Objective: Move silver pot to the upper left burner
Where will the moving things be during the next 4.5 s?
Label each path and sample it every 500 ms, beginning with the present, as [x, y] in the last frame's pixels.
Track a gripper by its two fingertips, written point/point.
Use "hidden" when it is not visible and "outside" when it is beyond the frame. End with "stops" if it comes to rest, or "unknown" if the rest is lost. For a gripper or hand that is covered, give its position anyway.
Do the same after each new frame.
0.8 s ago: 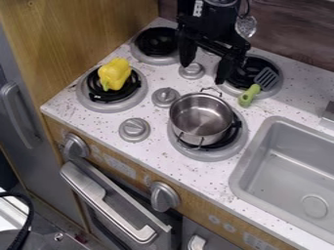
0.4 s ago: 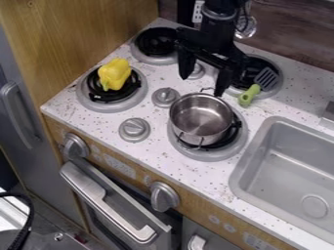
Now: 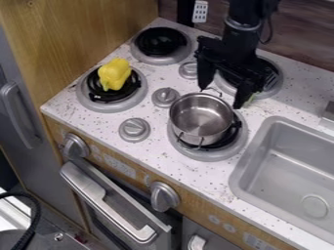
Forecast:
silver pot: [201, 118] [201, 118] [199, 118] [191, 107] [182, 61] [162, 50] [155, 40] [153, 36] [154, 38] [154, 41]
black robot gripper: [202, 89]/[236, 109] [198, 121]/[231, 137] [204, 130]/[228, 141] [208, 117]/[218, 121] [195, 70]/[200, 74] [179, 60]/[184, 63] [170, 50]/[174, 52] [165, 45]/[172, 48] [154, 38]/[173, 46] [142, 31]/[174, 44]

